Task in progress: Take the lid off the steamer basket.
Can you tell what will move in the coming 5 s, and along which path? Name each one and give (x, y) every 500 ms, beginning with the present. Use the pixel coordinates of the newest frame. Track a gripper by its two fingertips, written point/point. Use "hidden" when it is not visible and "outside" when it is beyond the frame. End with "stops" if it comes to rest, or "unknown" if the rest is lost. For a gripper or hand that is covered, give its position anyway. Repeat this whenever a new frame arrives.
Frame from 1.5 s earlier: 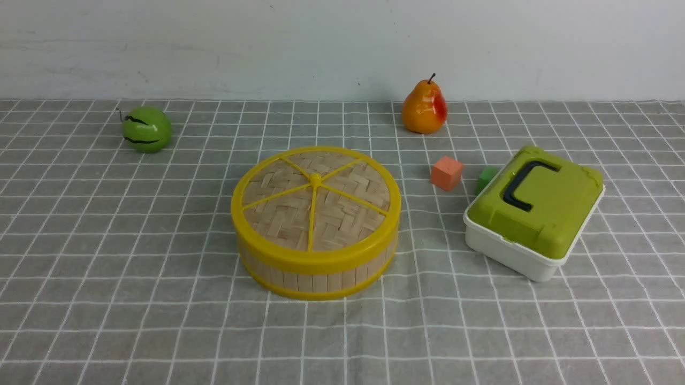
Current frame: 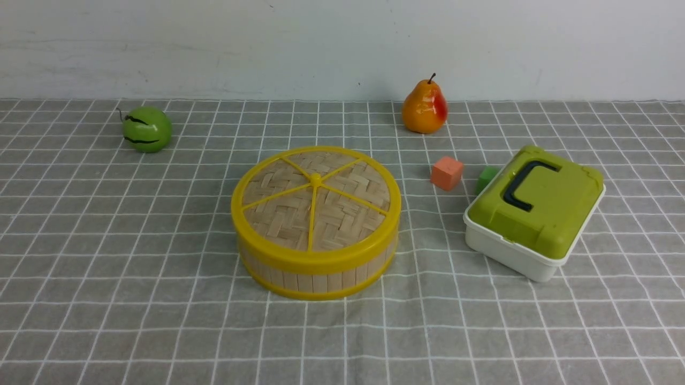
yellow-rimmed woven steamer lid: (316, 206) (316, 206) (316, 206) (316, 206) (316, 206) (316, 206) (316, 206) (316, 206) (277, 99) (202, 112) (138, 228)
robot's left gripper: outside outside outside outside (210, 94)/(210, 94) (301, 154)/(312, 157) (303, 162)/(326, 170) (305, 179)/(323, 185) (304, 107)/(314, 109) (78, 35)/(91, 37) (134, 208)/(144, 207)

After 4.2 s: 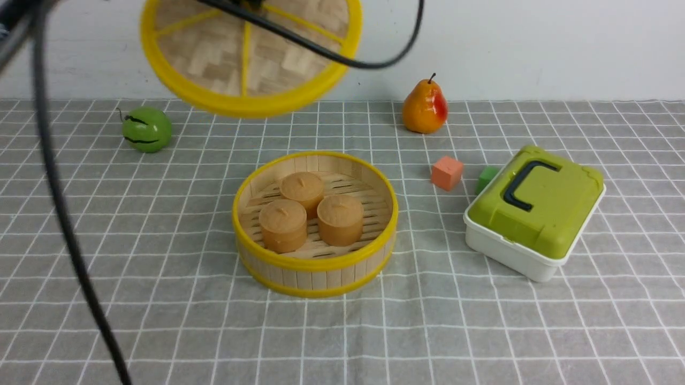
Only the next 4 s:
yellow-rimmed woven steamer lid: (252, 27) (168, 168) (146, 236) stops
robot's left gripper: outside (97, 159)/(108, 159) (130, 212)/(152, 210) outside outside outside outside stops

